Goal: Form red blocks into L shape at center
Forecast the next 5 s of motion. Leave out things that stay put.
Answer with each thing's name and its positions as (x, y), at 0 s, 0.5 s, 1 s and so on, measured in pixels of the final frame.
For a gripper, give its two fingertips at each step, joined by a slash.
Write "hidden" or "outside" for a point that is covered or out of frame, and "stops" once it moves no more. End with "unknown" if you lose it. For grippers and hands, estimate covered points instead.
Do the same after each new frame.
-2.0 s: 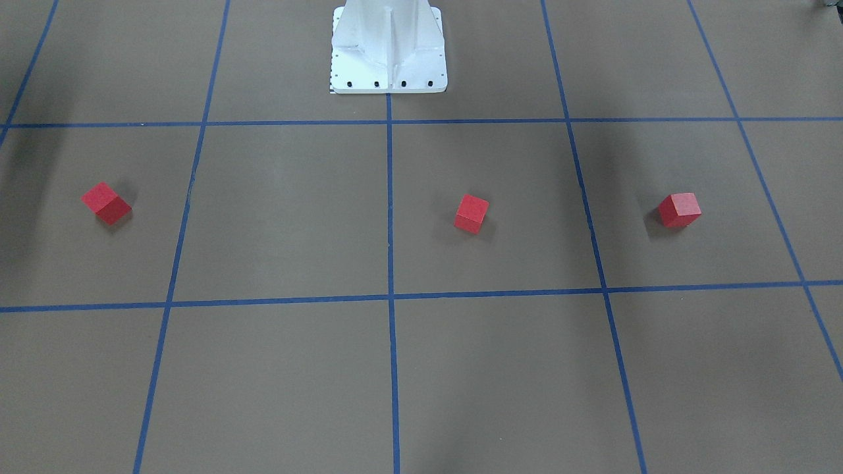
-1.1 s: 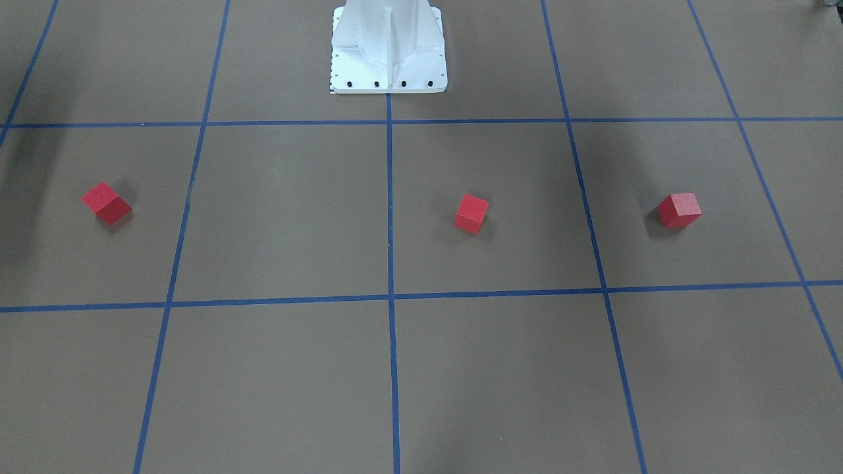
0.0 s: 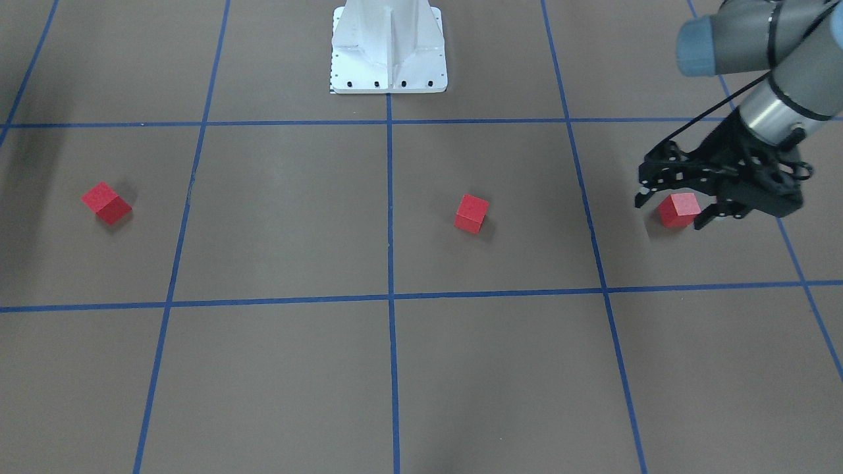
red cube: (472, 213) (472, 213) (472, 213) (472, 213) (472, 213) (467, 213) (460, 212) (442, 219) (400, 245) (400, 266) (396, 277)
robot's left gripper: (647, 222)/(594, 205) (521, 205)/(472, 193) (498, 207)/(453, 197) (496, 218)/(452, 209) (492, 218)/(449, 208) (489, 214)/(448, 205) (483, 214)/(453, 208) (457, 215)/(431, 213) (410, 242)/(382, 243) (413, 266)/(385, 268) (407, 274)/(379, 276)

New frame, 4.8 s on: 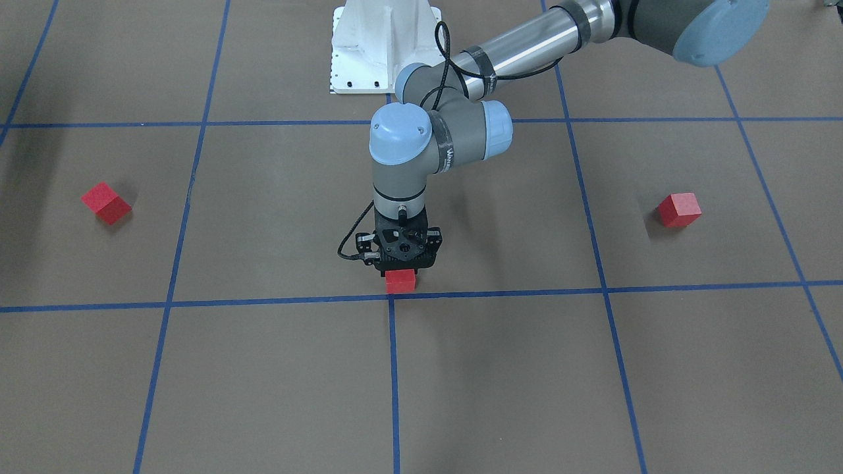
robot's left gripper: (412, 272)/(384, 274) (401, 276)/(373, 278) (409, 275)/(366, 277) (414, 284)/(362, 286) (460, 293)/(404, 297) (560, 288)/(505, 291) (598, 282)/(544, 283) (602, 281)/(548, 283) stops
robot's right gripper: outside outside outside outside outside (76, 191)/(30, 221) (113, 184)/(71, 214) (119, 182)/(78, 211) (122, 185)/(81, 212) (118, 183)/(78, 209) (117, 191)/(93, 207)

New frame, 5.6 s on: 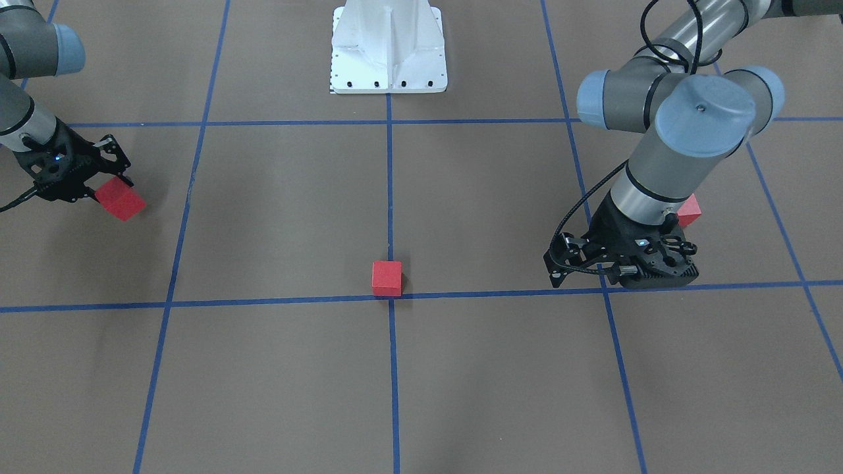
red cube: (120, 199) (222, 192) (304, 190) (342, 201) (379, 211) (384, 222) (384, 232) (386, 242) (385, 248) stops
robot's left gripper: (608, 280)/(555, 283) (623, 281)/(571, 281) (676, 291)/(621, 289) (691, 295)/(635, 294) (692, 297)/(636, 296) (692, 297)/(637, 297) stops
robot's right gripper: (131, 187)/(107, 203) (218, 192)/(192, 203) (334, 172)/(305, 177) (397, 183)/(370, 185) (400, 204)/(374, 205) (398, 213)/(371, 214) (399, 223)/(372, 223) (400, 231)/(373, 232) (397, 237)/(370, 238) stops

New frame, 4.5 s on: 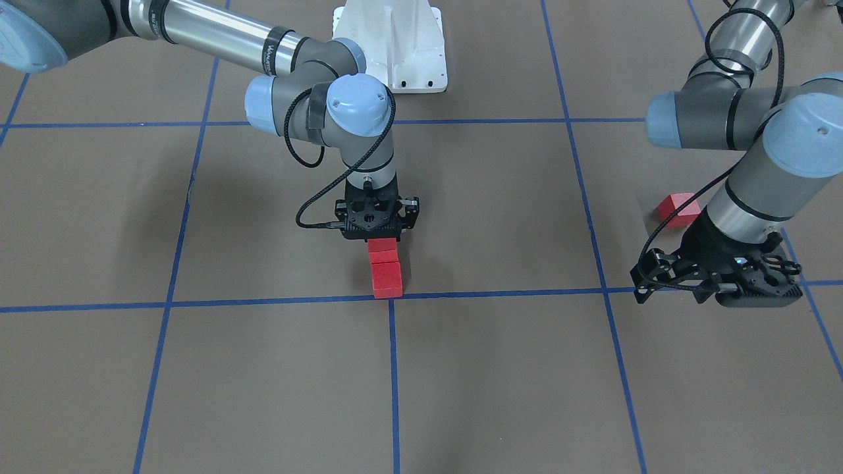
robot's left gripper: (695, 299)/(640, 299) (697, 301)/(642, 301) (698, 302)/(643, 302) (701, 303)/(646, 303) (702, 303)/(647, 304) (703, 303)/(648, 304) (703, 304)/(648, 305) (707, 284)/(654, 284) (738, 230)/(690, 233) (748, 210)/(704, 214) (713, 208)/(673, 214)
robot's right gripper: (396, 240)/(369, 241) (395, 243)/(368, 244) (396, 244)/(369, 246) (397, 247)/(371, 249) (397, 248)/(371, 250) (401, 247)/(368, 249) (411, 244)/(365, 248) (407, 252)/(356, 255) (369, 264)/(315, 265) (322, 276)/(266, 279) (314, 278)/(258, 281)

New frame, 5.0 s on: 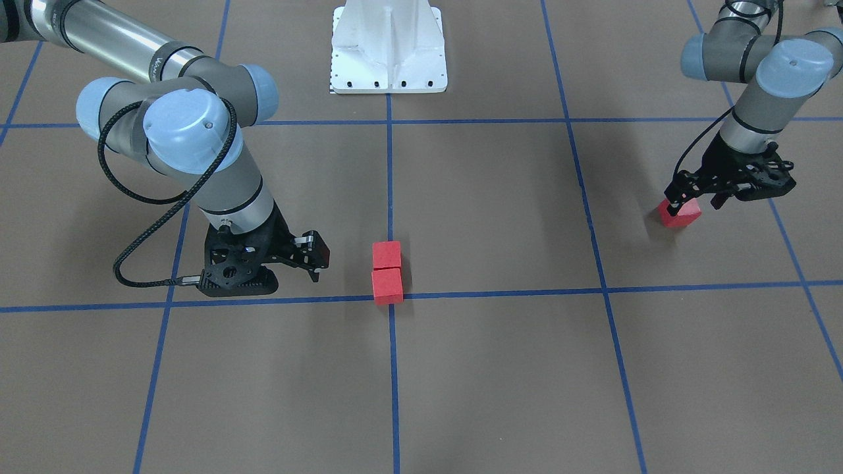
red cube: (680, 209) (680, 209) (677, 210) (676, 206) (653, 220) (589, 269) (526, 318) (491, 318) (461, 307) (440, 299) (436, 296)
robot's left gripper: (712, 208)/(672, 214) (705, 213)/(664, 219) (699, 220)/(663, 225) (696, 214)/(670, 216) (667, 232)/(642, 240) (586, 278)/(567, 299) (542, 316)/(531, 344) (492, 310)/(489, 338) (468, 290)/(466, 317) (459, 287)/(460, 314) (456, 285)/(460, 312)
robot's right gripper: (314, 278)/(258, 281) (314, 278)/(259, 281) (314, 278)/(259, 281) (315, 276)/(260, 279) (307, 277)/(250, 280) (245, 296)/(185, 302) (205, 298)/(144, 307) (177, 291)/(118, 303) stops

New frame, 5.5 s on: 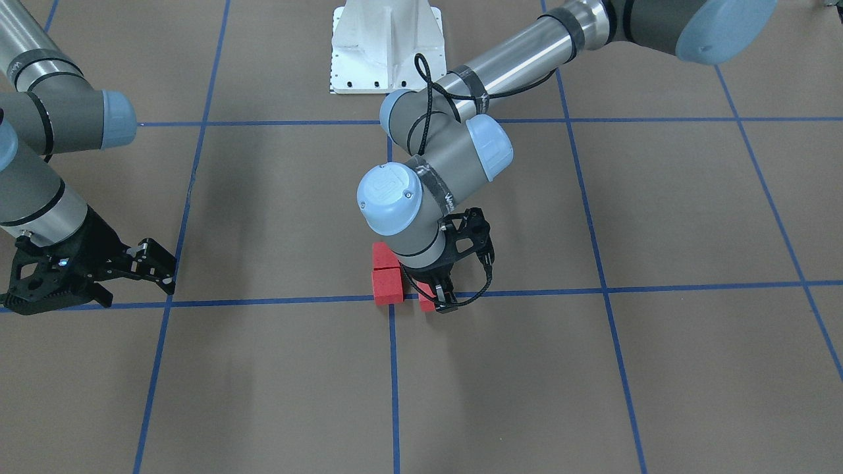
red cube: (432, 294) (427, 289) (423, 284) (419, 282) stops
robot's left gripper: (446, 278)/(452, 304) (438, 269)/(444, 295) (436, 267)/(442, 292) (434, 266)/(439, 292) (431, 264)/(436, 289) (430, 263)/(435, 288) (430, 264)/(434, 289) (426, 259)/(432, 292) (424, 253)/(431, 295) (418, 256)/(424, 299) (414, 257)/(419, 300)

